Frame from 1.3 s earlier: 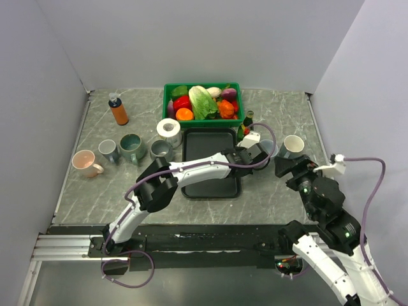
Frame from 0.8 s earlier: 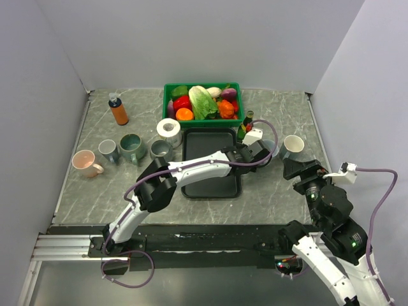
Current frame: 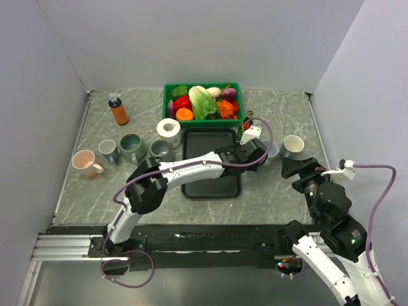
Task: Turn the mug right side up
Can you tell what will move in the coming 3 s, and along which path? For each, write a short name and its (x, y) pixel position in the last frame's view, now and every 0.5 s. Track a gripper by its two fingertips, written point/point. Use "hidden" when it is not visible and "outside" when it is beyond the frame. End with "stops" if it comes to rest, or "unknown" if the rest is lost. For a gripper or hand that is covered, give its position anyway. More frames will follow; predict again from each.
robot's left gripper: (243, 159)/(254, 162) (242, 159)/(250, 161) (242, 162)/(246, 163) (243, 162)/(245, 163) (239, 162)/(251, 166) (224, 165)/(245, 172) (168, 156)/(193, 155)
robot's right gripper: (283, 157)/(299, 168) (282, 157)/(298, 168) (282, 157)/(298, 168) (282, 156)/(298, 168) (281, 157)/(298, 168) (280, 157)/(299, 167) (270, 155)/(291, 163)

